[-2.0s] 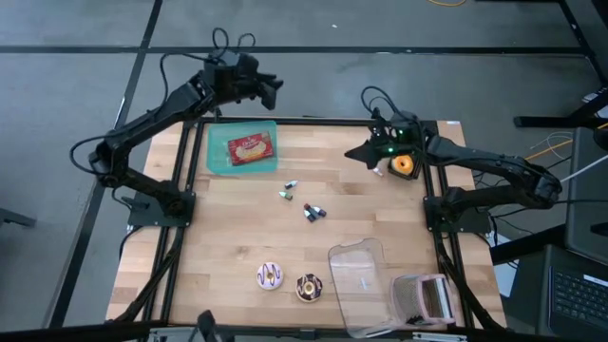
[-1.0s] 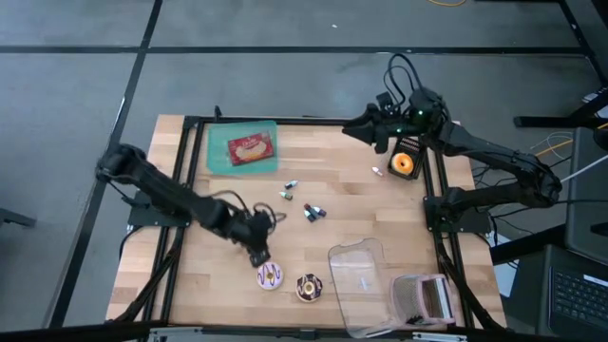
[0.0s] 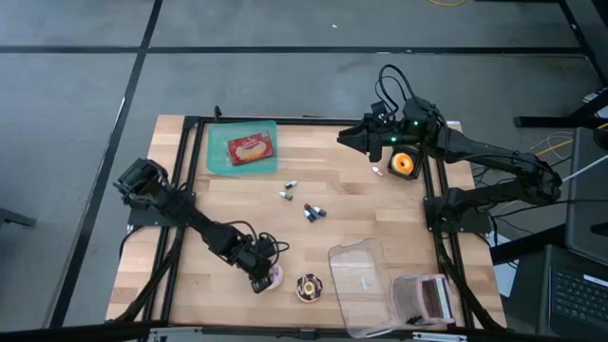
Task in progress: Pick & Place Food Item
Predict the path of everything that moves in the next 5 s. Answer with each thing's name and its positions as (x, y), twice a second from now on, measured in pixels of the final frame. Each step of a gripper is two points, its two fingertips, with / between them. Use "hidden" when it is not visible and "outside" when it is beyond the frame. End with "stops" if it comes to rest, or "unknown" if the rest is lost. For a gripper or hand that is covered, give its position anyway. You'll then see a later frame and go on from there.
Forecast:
white donut with purple drizzle: (271, 276) (280, 255) (300, 206) (296, 165) (293, 123) (297, 110) (303, 114) (303, 112) (304, 110) (305, 111) (317, 107)
robot's left gripper: (264, 264)/(268, 273) (276, 254)/(276, 254) (300, 192)/(300, 192) (299, 162)/(299, 162) (283, 115)/(283, 115) (287, 102)/(287, 102) (297, 107)/(298, 108) (298, 104)/(298, 105) (300, 105)/(300, 105) (299, 104)/(302, 107) (279, 93)/(287, 105)
robot's right gripper: (337, 139)/(337, 134) (337, 139)/(337, 134) (338, 140)/(337, 132) (338, 150)/(336, 141) (332, 125)/(334, 121) (325, 112)/(327, 109) (307, 113)/(310, 108) (308, 115)/(312, 111) (310, 112)/(312, 111) (312, 111)/(312, 111) (321, 104)/(321, 104)

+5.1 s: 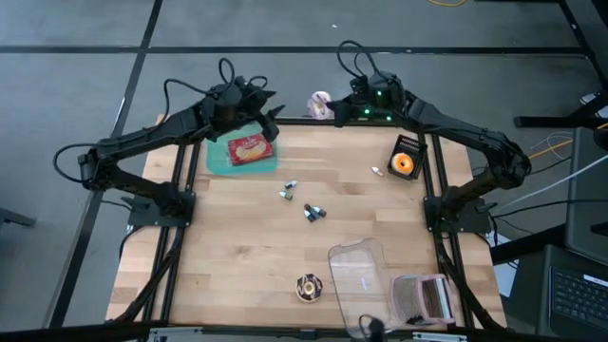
white donut with purple drizzle: (320, 105) (351, 105) (382, 105) (394, 118) (407, 138) (409, 152) (408, 156) (406, 158) (405, 160) stops
robot's right gripper: (328, 105)/(328, 105) (365, 123)/(365, 123) (391, 105)/(391, 105) (399, 124)/(399, 124) (411, 139)/(411, 139) (414, 151)/(414, 151) (408, 155)/(408, 155) (409, 161)/(409, 161) (407, 159)/(413, 161) (403, 158)/(413, 162) (409, 166)/(420, 170)

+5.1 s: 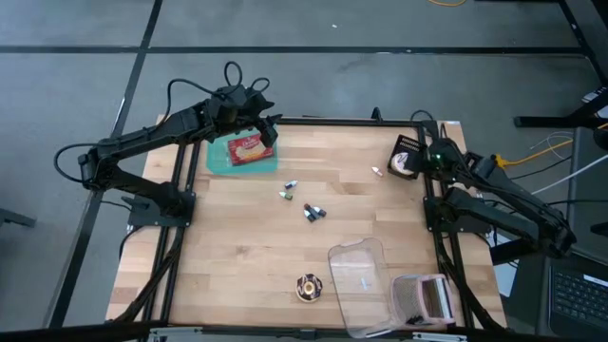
chocolate donut with white drizzle: (309, 288) (309, 288) (309, 288) (309, 288) (309, 288) (309, 288) (309, 288) (309, 288) (310, 289) (312, 280) (314, 257)
robot's left gripper: (274, 104)/(282, 114) (278, 112)/(285, 121) (286, 149)/(292, 156) (284, 218)/(289, 226) (299, 260)/(304, 269) (294, 272)/(300, 281) (299, 270)/(305, 278) (302, 274)/(308, 281) (303, 280)/(304, 281) (312, 275)/(312, 275) (311, 249)/(311, 249)
robot's right gripper: (409, 164)/(420, 168) (394, 122)/(397, 123) (363, 131)/(368, 128) (351, 133)/(354, 126) (348, 141)/(350, 135) (344, 152)/(346, 145) (343, 157)/(345, 150) (343, 157)/(345, 150) (343, 157)/(345, 150) (344, 155)/(345, 148) (345, 150)/(347, 143)

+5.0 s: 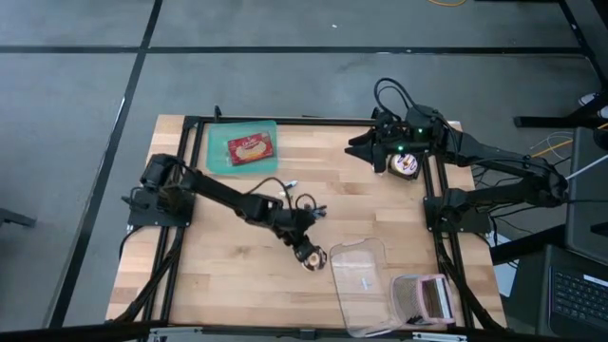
chocolate donut with white drizzle: (314, 257) (319, 205) (320, 172) (322, 138) (322, 122) (323, 118) (332, 107) (353, 99) (399, 127) (412, 152) (409, 155)
robot's left gripper: (311, 249)/(311, 249) (314, 196)/(314, 196) (314, 129)/(314, 129) (314, 120)/(314, 121) (313, 113)/(313, 113) (313, 113)/(313, 113) (315, 115)/(315, 116) (304, 100)/(308, 108) (299, 99)/(303, 107) stops
robot's right gripper: (345, 150)/(347, 143) (346, 140)/(349, 133) (344, 129)/(349, 123) (335, 122)/(340, 118) (330, 122)/(335, 118) (331, 121)/(334, 118) (333, 119)/(333, 118) (359, 93)/(359, 93) (403, 130)/(403, 130) (415, 151)/(416, 151) (415, 155)/(415, 155)

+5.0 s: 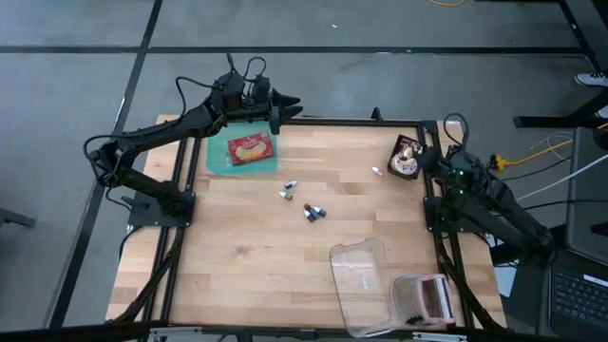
chocolate donut with white drizzle: (409, 155) (409, 158) (412, 156) (405, 143) (403, 141) (405, 149) (406, 156) (405, 158) stops
robot's right gripper: (415, 155)/(415, 155) (416, 160)/(416, 160) (419, 157)/(419, 157) (415, 143)/(415, 143) (402, 139)/(402, 139) (418, 144)/(418, 144) (412, 155)/(412, 155) (408, 157)/(409, 160) (403, 158)/(404, 165) (399, 156)/(400, 163) (421, 128)/(414, 126)

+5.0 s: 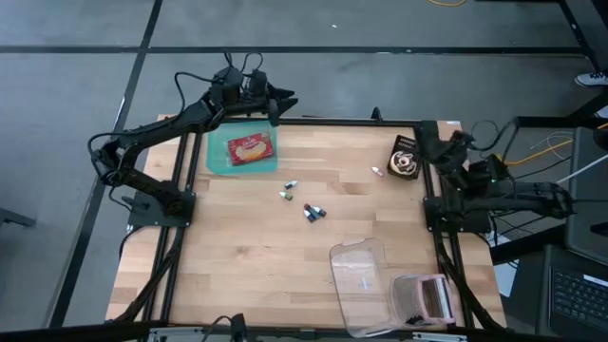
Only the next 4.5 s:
small green bottle: (286, 196) (286, 196) (286, 196) (286, 196) hidden hidden hidden (343, 175) (356, 177) (366, 190)
robot's left gripper: (294, 94)/(299, 100) (280, 80)/(283, 89) (267, 152)/(268, 164) (289, 186)/(286, 196) (293, 194)/(289, 203) (289, 191)/(286, 198) (291, 198)/(290, 202) (337, 179)/(337, 182) (363, 174)/(363, 178) (364, 192)/(364, 196)
robot's right gripper: (421, 128)/(414, 126) (376, 99)/(380, 93) (346, 103)/(350, 94) (341, 112)/(342, 103) (339, 120)/(340, 110) (340, 119)/(340, 110) (340, 119)/(340, 110) (345, 115)/(345, 105) (423, 123)/(420, 110) (470, 142)/(467, 134)

